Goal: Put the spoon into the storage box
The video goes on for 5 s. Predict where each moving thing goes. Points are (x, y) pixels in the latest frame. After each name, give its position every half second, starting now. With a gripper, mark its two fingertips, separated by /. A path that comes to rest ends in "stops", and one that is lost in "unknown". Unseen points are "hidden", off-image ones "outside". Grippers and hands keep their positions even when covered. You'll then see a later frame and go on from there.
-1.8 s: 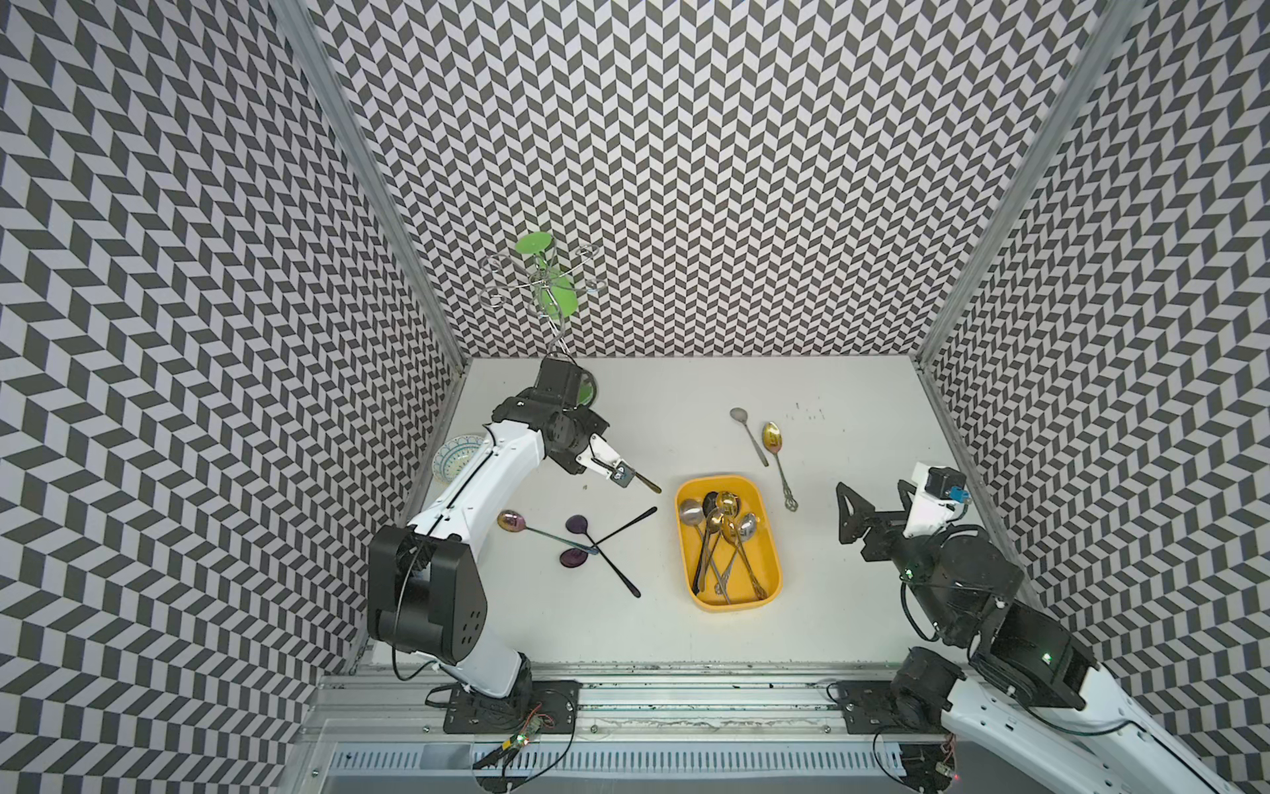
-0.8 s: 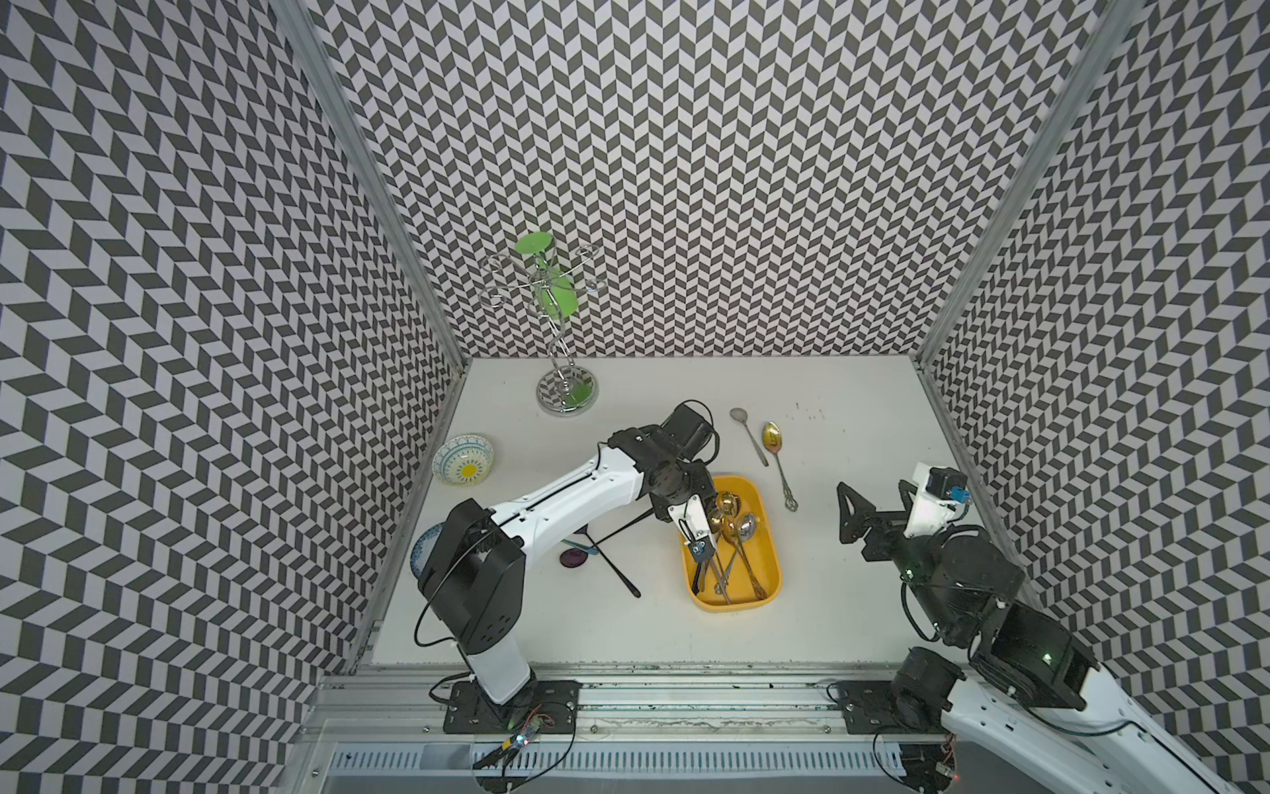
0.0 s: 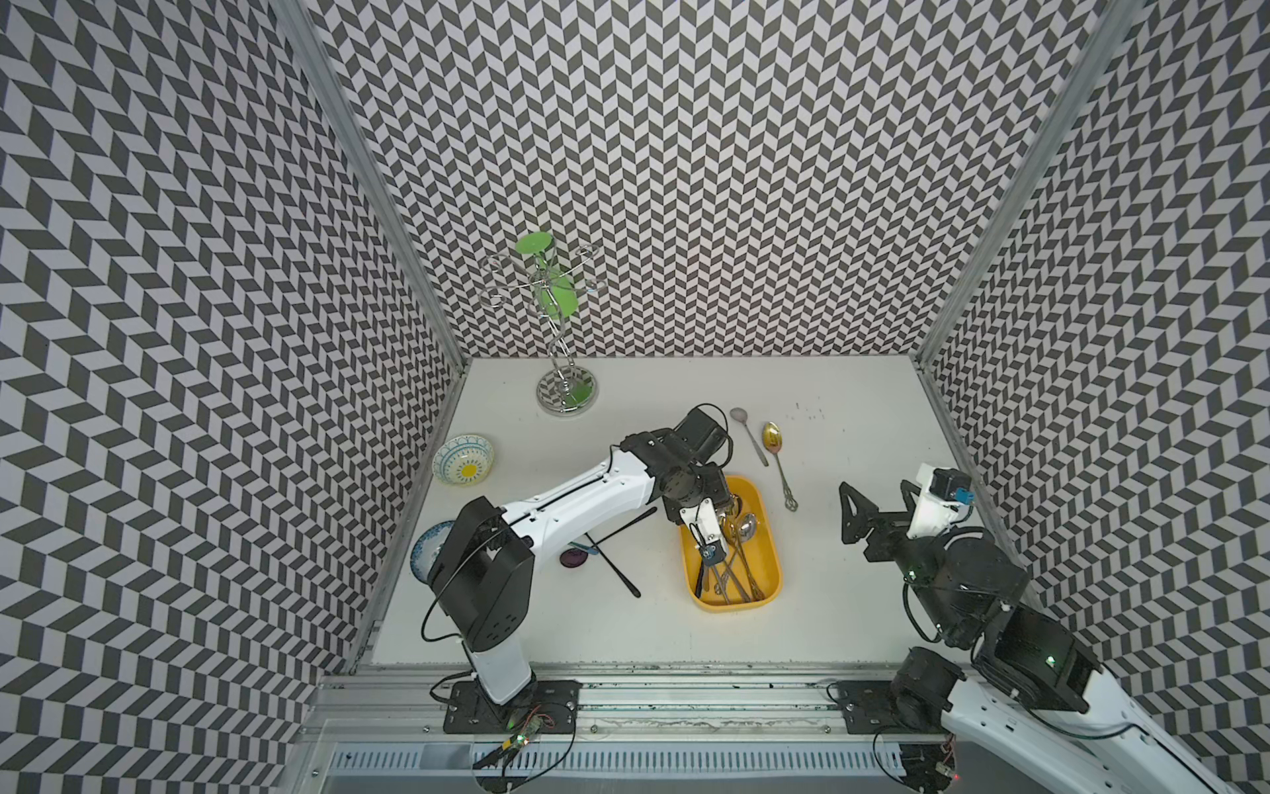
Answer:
dark purple spoon: (603, 554) (603, 554) (603, 554) (603, 554) (603, 554) (607, 548) (612, 539) (617, 531) (617, 510) (640, 495) (686, 513)
robot's left gripper: (729, 501)/(701, 512) (721, 473)/(692, 490) (667, 440)/(648, 480) (610, 455)/(600, 509) (580, 477)/(578, 524) (571, 507)/(571, 541) (577, 518)/(577, 539) (583, 517)/(583, 521) (582, 499)/(582, 502) (611, 447)/(610, 450) (685, 451)/(682, 453)

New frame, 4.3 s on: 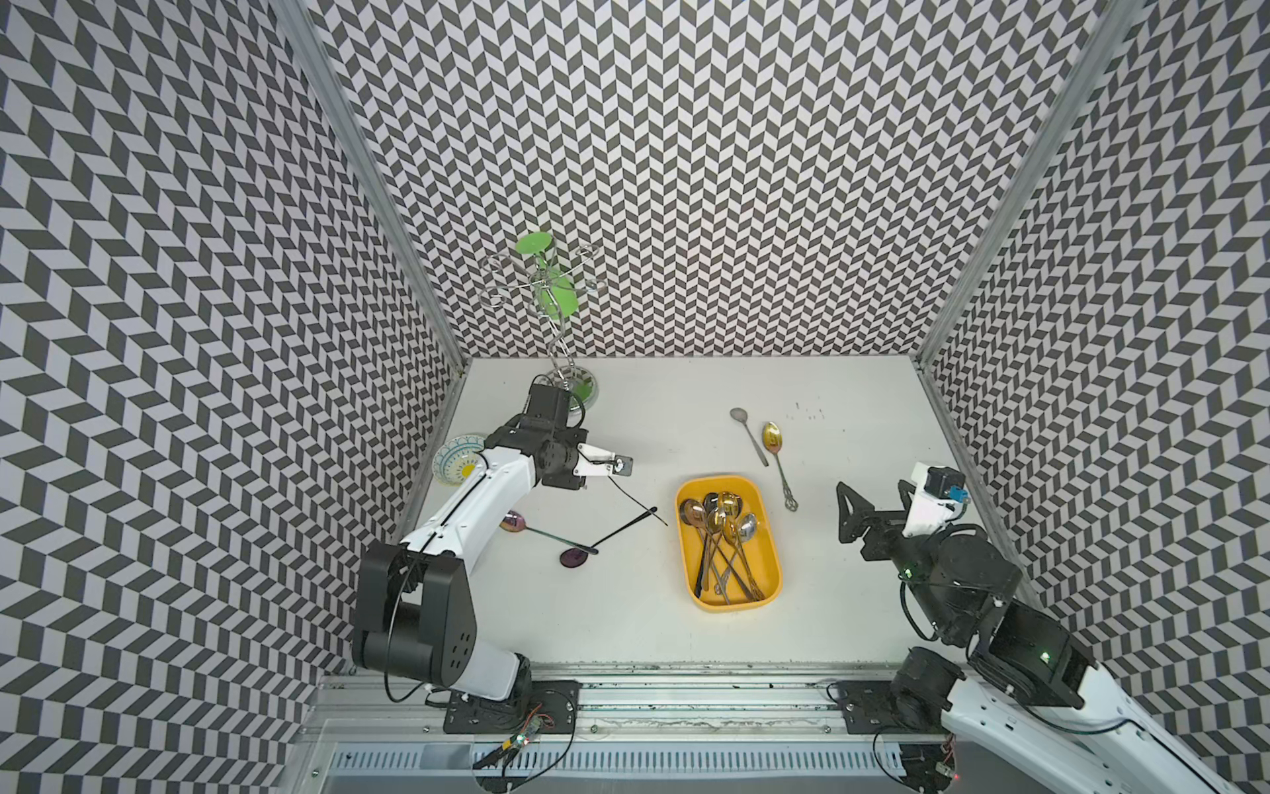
dark purple spoon: (619, 486) (665, 504) (707, 523) (719, 541) stops
robot's left gripper: (587, 459)/(587, 463) (647, 453)/(645, 456) (703, 462)/(700, 464) (720, 481)/(704, 495) (712, 444)/(691, 474) (659, 431)/(639, 471) (607, 439)/(588, 490) (565, 462)/(550, 510) (554, 496)/(539, 535) (549, 524)/(538, 550) (549, 534)/(542, 552)

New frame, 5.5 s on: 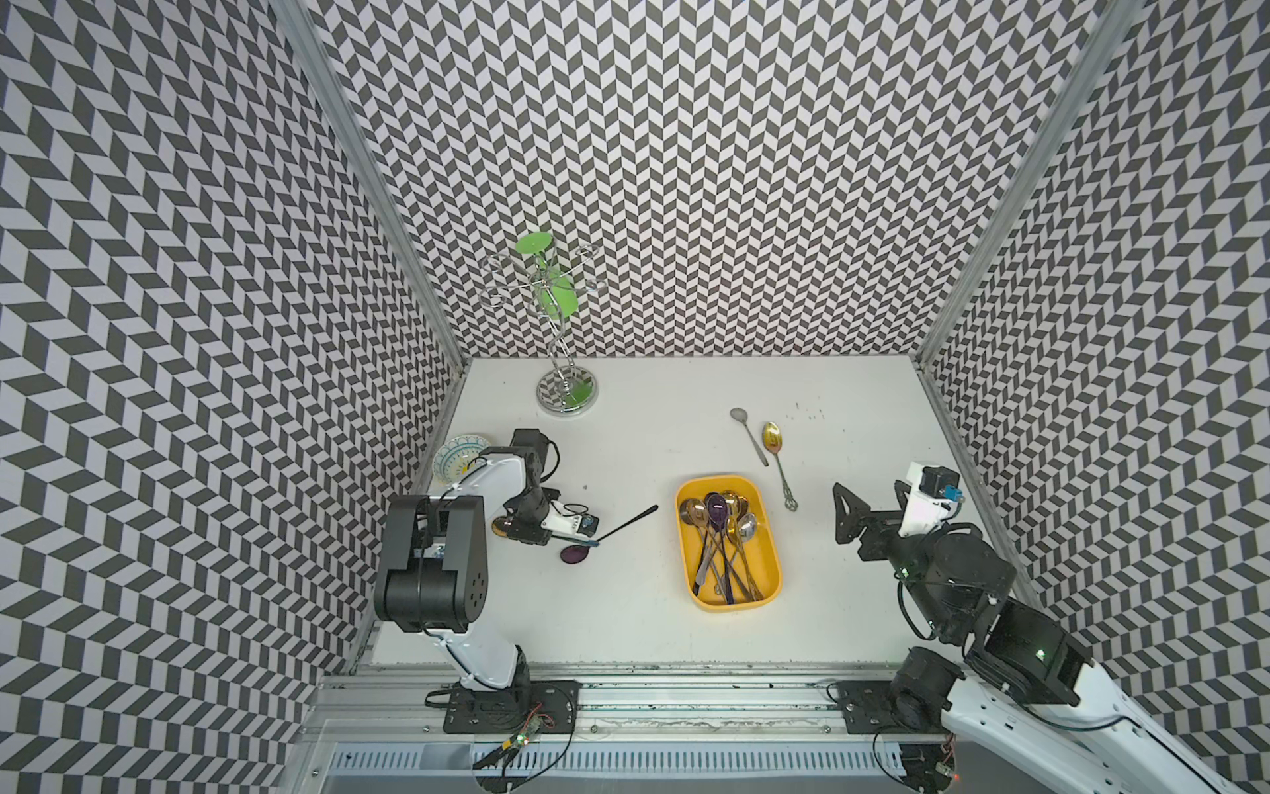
iridescent spoon with teal handle: (542, 532) (546, 504) (595, 498) (645, 516) (695, 535) (719, 547) stops
robot's left gripper: (546, 536)/(545, 538) (551, 506)/(550, 508) (600, 483)/(599, 486) (656, 496)/(655, 497) (707, 490)/(706, 491) (732, 515)/(730, 516) (758, 507)/(710, 529) (747, 460)/(712, 502) (646, 398)/(662, 451) (590, 408)/(629, 447) (582, 456)/(619, 494)
robot's right gripper: (835, 486)/(893, 484) (835, 486)/(893, 484) (835, 486)/(893, 485) (835, 486)/(893, 485) (835, 486)/(893, 485) (835, 486)/(893, 485) (835, 487)/(892, 485) (832, 487)/(890, 485) (799, 483)/(858, 477) (774, 456)/(826, 455) (765, 454)/(811, 454)

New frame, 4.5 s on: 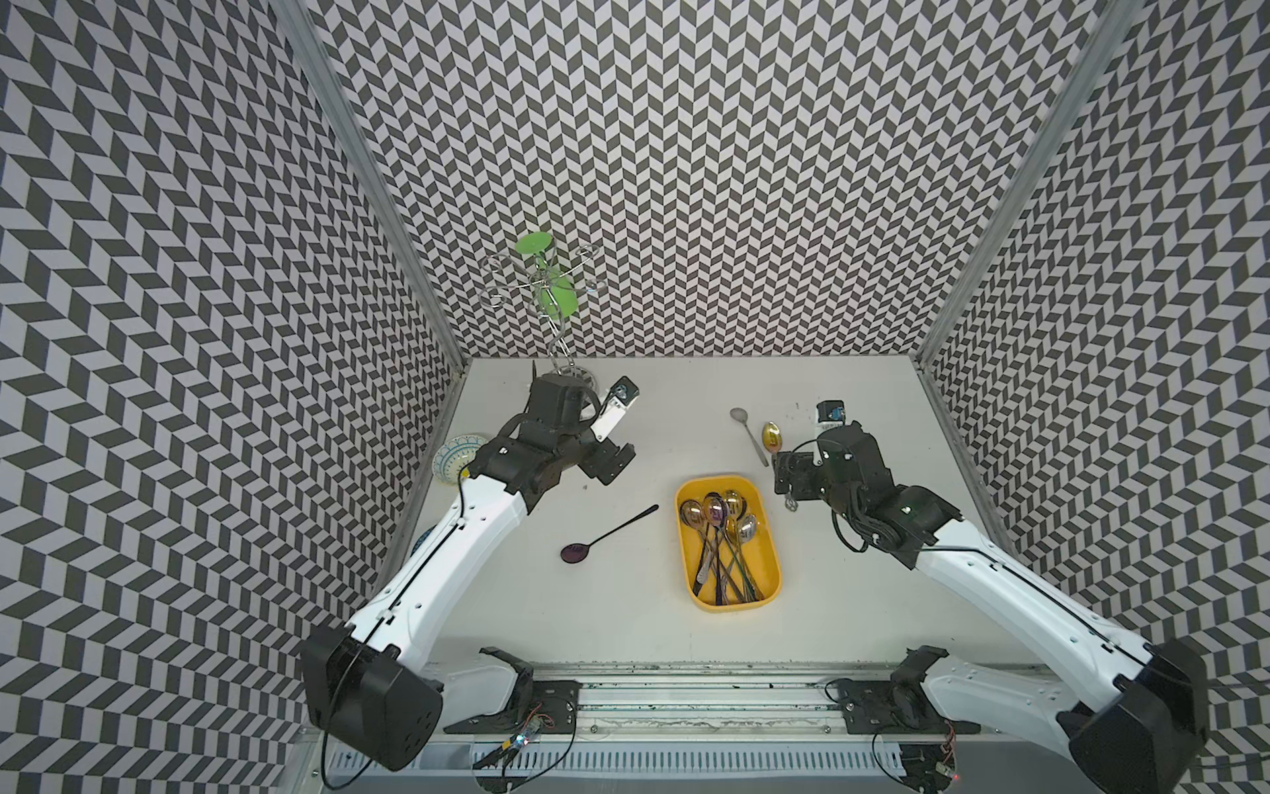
gold spoon with ornate silver handle: (778, 463) (778, 463) (778, 463) (778, 463) (778, 463) (778, 463) (778, 463) (783, 470) (788, 483) (763, 514) (742, 542)
robot's left gripper: (590, 408)/(629, 447) (582, 456)/(619, 494) (598, 467)/(627, 512) (600, 469)/(628, 514) (599, 468)/(627, 514) (598, 468)/(626, 514) stops
robot's right gripper: (774, 456)/(826, 455) (765, 454)/(811, 454) (758, 461)/(799, 462) (748, 467)/(780, 467) (753, 455)/(780, 454) (766, 462)/(786, 461) (774, 461)/(782, 460) (785, 466)/(787, 466) (783, 469)/(786, 469) (756, 502)/(758, 501) (747, 522)/(752, 522)

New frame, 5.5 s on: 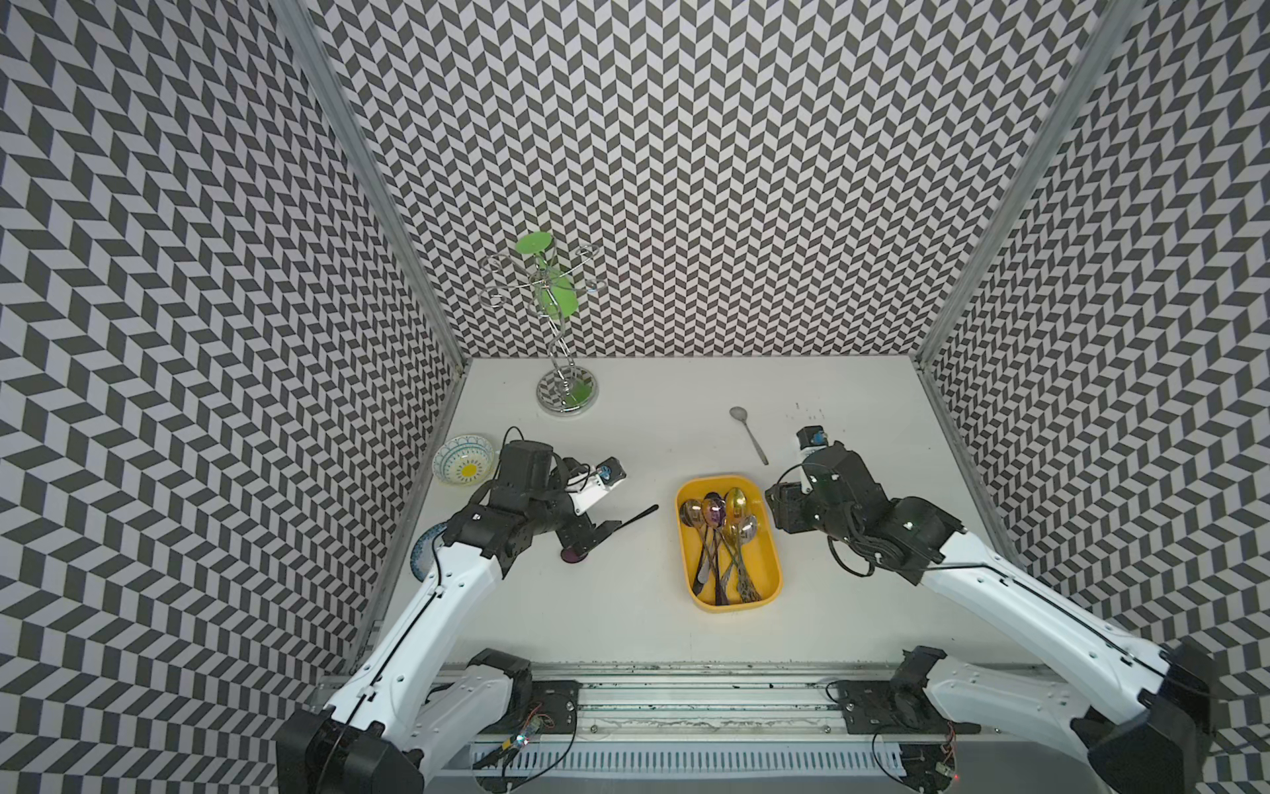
dark purple spoon: (605, 536) (605, 536) (605, 536) (605, 536) (605, 536) (606, 537) (619, 535) (664, 509) (709, 483) (731, 486) (736, 516)
robot's left gripper: (593, 476)/(617, 523) (591, 506)/(609, 549) (566, 516)/(585, 547) (548, 535)/(564, 548) (560, 551)/(571, 557) (565, 558)/(572, 560) (560, 544)/(561, 545) (588, 441)/(589, 443) (669, 422)/(669, 424) (713, 432)/(712, 433) (725, 451)/(724, 452)
robot's right gripper: (766, 494)/(800, 489) (805, 485)/(851, 479) (817, 481)/(876, 474) (819, 481)/(878, 474) (819, 481)/(879, 475) (821, 480)/(881, 474) (822, 481)/(881, 475) (820, 481)/(879, 474) (827, 482)/(887, 476) stops

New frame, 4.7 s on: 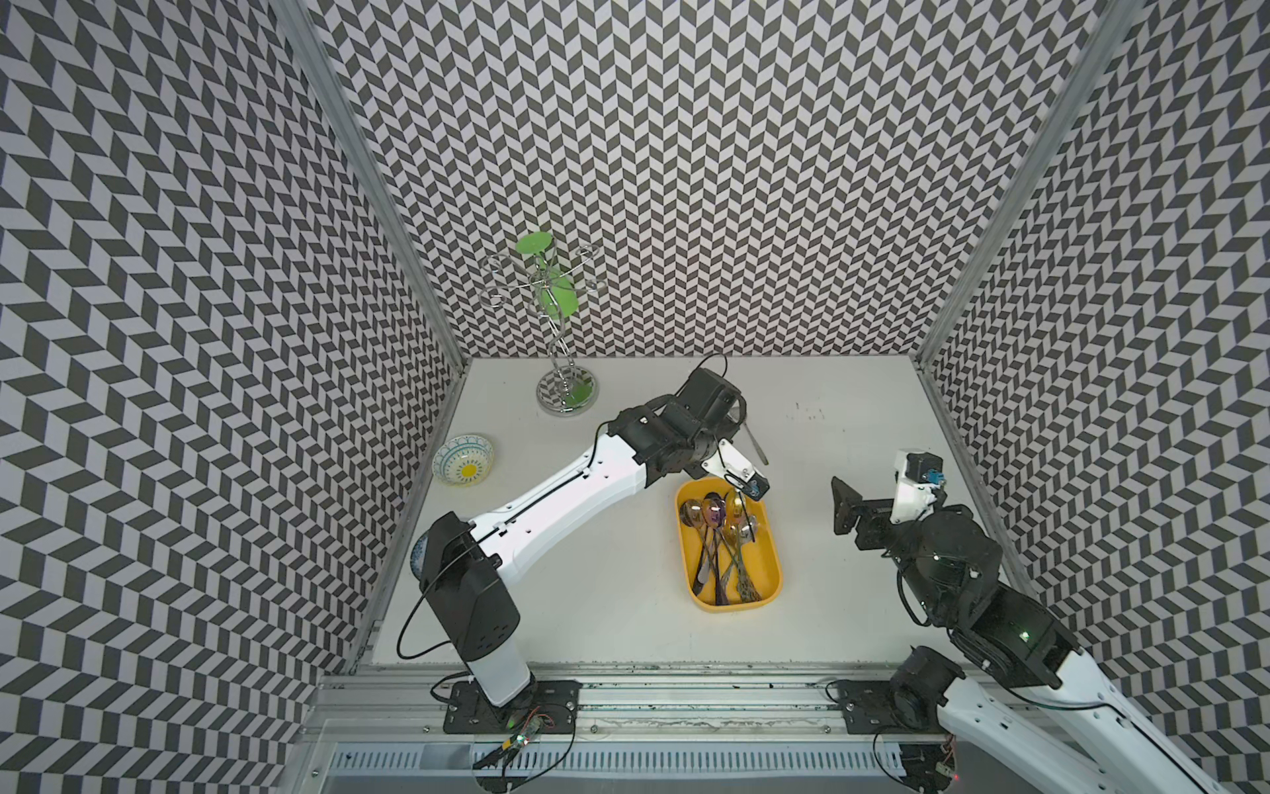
dark purple spoon: (734, 492) (736, 528) (740, 540) stops
small silver spoon: (748, 433) (748, 433) (748, 433) (748, 433) (748, 433) (748, 433) (748, 433) (748, 433) (749, 433) (755, 438) (771, 453)
robot's left gripper: (721, 436)/(720, 437) (724, 468)/(723, 469) (748, 442)/(714, 485) (729, 391)/(713, 447) (648, 367)/(669, 424) (587, 392)/(631, 434) (567, 432)/(610, 469) (545, 442)/(595, 463) (535, 448)/(588, 461) stops
robot's right gripper: (834, 479)/(894, 476) (835, 479)/(895, 476) (835, 479)/(896, 476) (822, 479)/(882, 474) (779, 454)/(835, 448) (746, 427)/(792, 423) (730, 411)/(766, 409) (732, 416)/(759, 414) (736, 421)/(755, 419) (747, 419)/(751, 419) (766, 441)/(769, 441)

